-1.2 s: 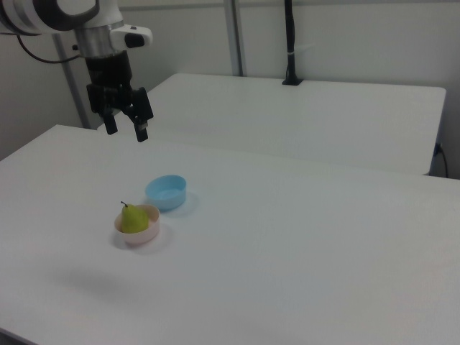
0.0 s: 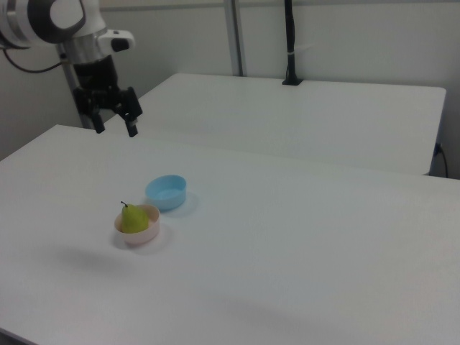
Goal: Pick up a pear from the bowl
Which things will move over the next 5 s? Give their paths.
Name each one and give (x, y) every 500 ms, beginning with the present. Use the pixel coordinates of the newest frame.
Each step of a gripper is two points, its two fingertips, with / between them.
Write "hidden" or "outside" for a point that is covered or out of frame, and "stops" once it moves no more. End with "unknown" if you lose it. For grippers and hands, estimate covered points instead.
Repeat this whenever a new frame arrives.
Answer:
green pear: (134, 219) (134, 219) (134, 219) (134, 219) (130, 207) (126, 196) (151, 191) (180, 204) (203, 225) (219, 240) (219, 240)
gripper: (133, 135)/(103, 132) (125, 173)/(93, 173) (136, 197)/(106, 196) (145, 215)/(120, 214) (145, 220)/(126, 220) (136, 202)/(117, 203) (148, 183)/(129, 183) (210, 205)/(190, 202) (226, 236)/(207, 233) (232, 237)/(204, 232) (209, 195)/(177, 191)

